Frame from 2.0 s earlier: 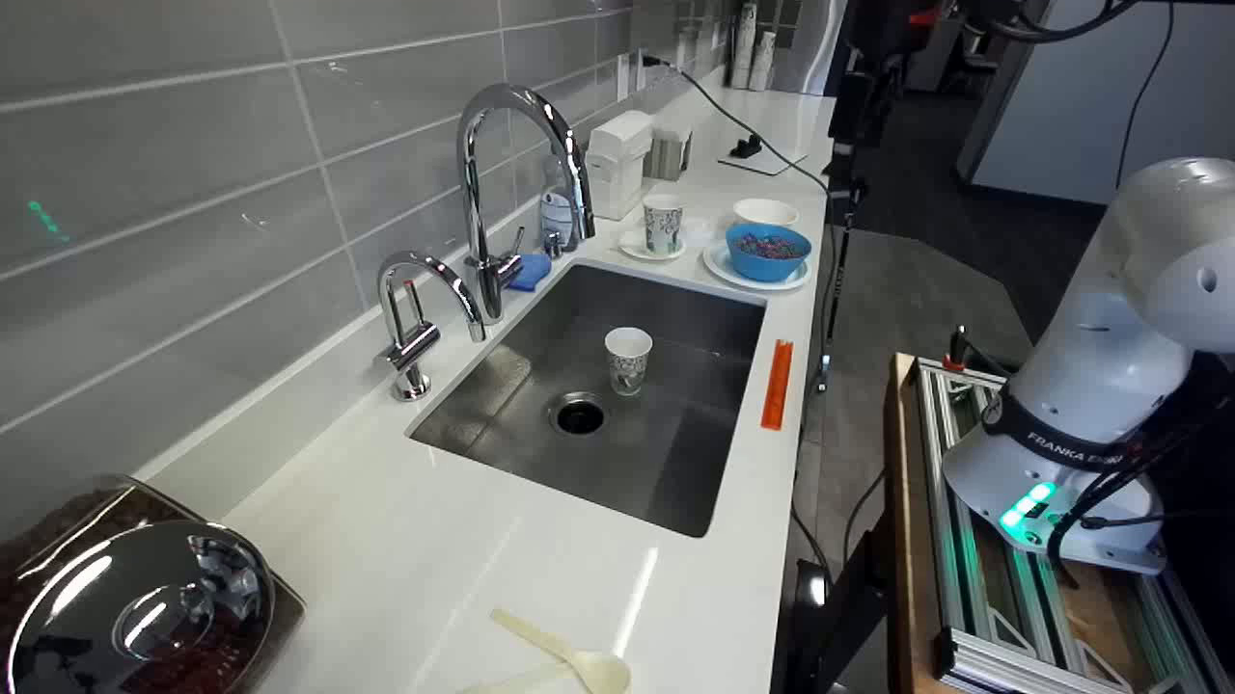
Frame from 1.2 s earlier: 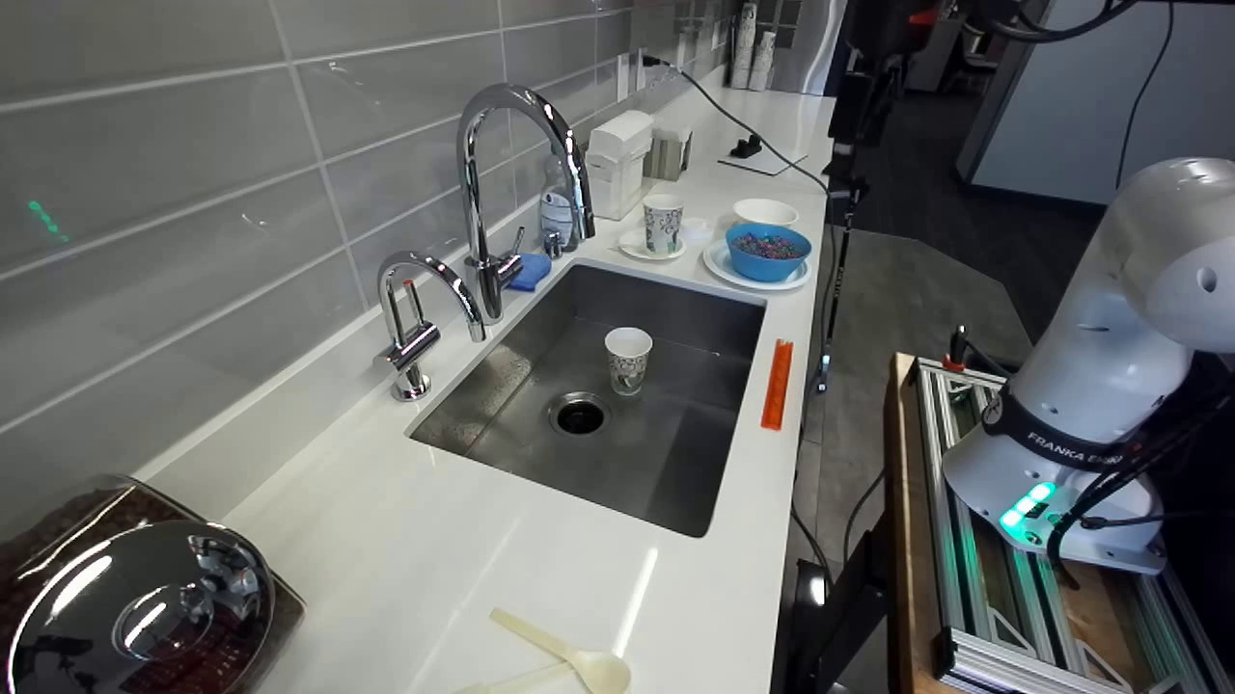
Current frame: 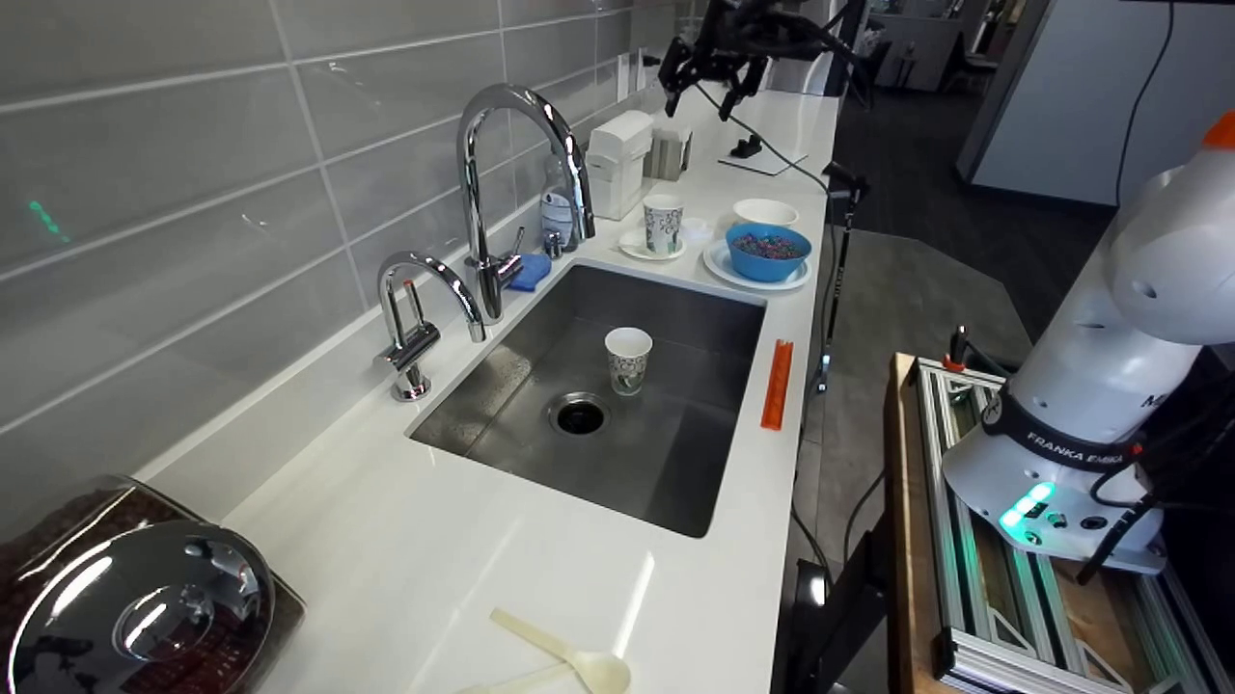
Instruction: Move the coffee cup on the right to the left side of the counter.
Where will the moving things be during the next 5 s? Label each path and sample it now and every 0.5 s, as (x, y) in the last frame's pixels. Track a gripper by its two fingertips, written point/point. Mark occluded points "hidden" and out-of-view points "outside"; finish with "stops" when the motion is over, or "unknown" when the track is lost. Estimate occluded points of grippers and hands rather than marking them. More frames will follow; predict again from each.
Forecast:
large patterned paper coffee cup: (662, 224) (662, 224) (662, 224) (662, 224) (662, 224) (662, 224) (662, 224) (662, 224) (660, 224) (658, 217) (658, 172)
gripper: (721, 115)/(672, 112) (718, 113)/(669, 111) (723, 126)/(675, 124) (705, 158)/(662, 159) (697, 171)/(656, 173) (696, 180)/(656, 184) (701, 189)/(662, 195) (691, 200)/(670, 203) (679, 203)/(678, 204) (676, 198)/(675, 198) (676, 150)/(675, 150)

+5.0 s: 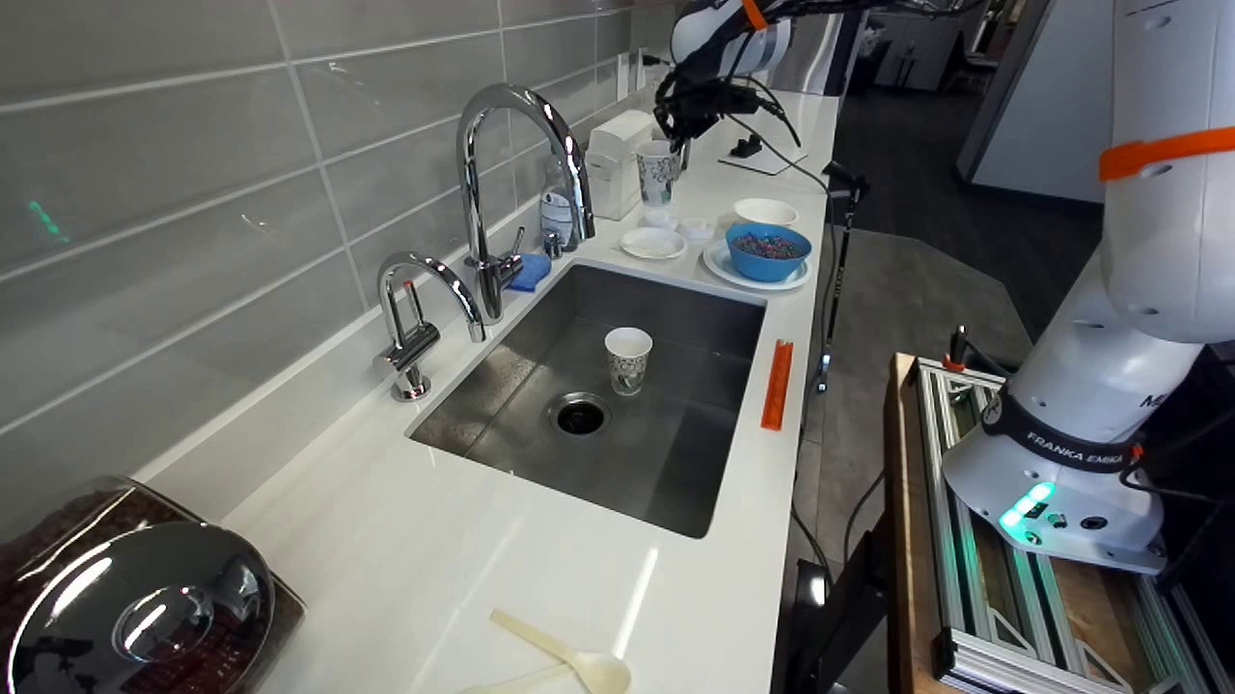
large patterned paper coffee cup: (658, 172) (677, 158) (697, 145) (701, 172) (679, 204) (670, 236) (661, 267) (650, 301) (608, 363) (544, 396) (509, 435)
gripper: (676, 150)/(675, 150) (697, 112)/(696, 112) (715, 117)/(714, 118) (715, 138)/(714, 138) (686, 169)/(685, 169) (661, 203)/(661, 204) (660, 203)/(660, 204) (645, 259)/(645, 260) (601, 318)/(601, 319) (536, 350)/(536, 351) (506, 389)/(506, 391)

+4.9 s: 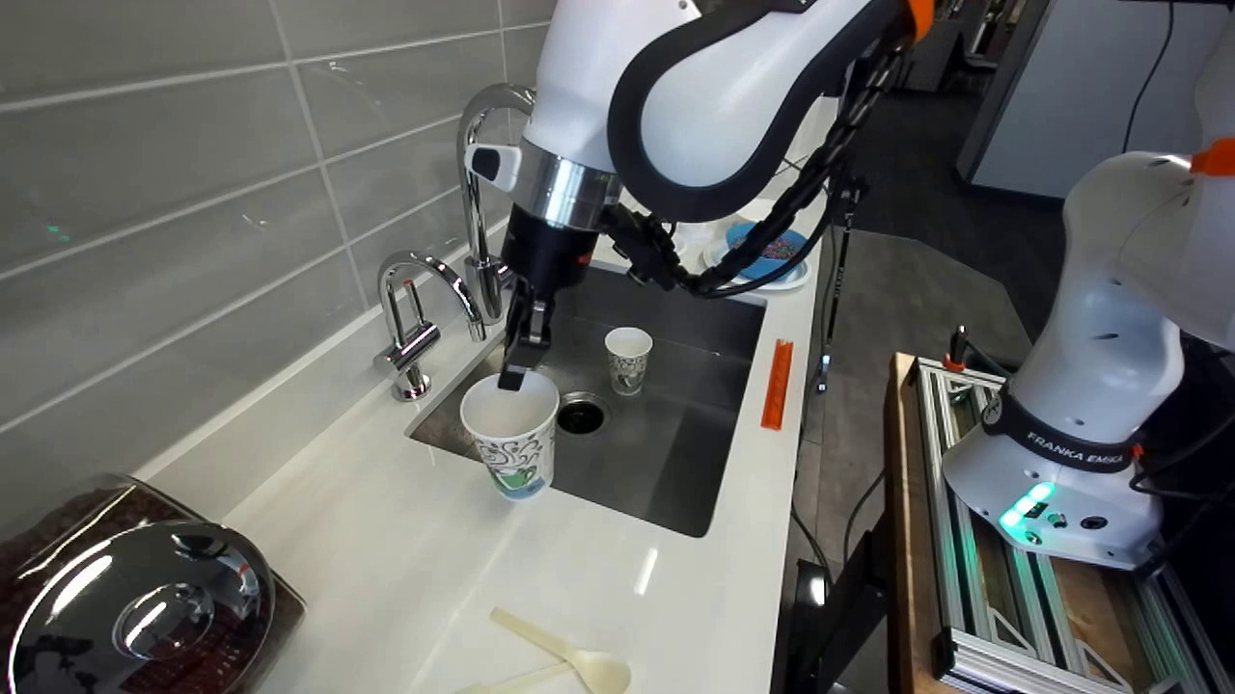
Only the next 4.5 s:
large patterned paper coffee cup: (511, 432) (494, 458) (486, 476) stops
gripper: (509, 385)/(509, 386) (491, 410)/(491, 412) (481, 430)/(481, 432) (482, 438)/(482, 440) (480, 425)/(481, 456) (468, 389)/(470, 444) (495, 351)/(501, 405) (565, 328)/(572, 374) (625, 293)/(628, 333) (674, 253)/(671, 292)

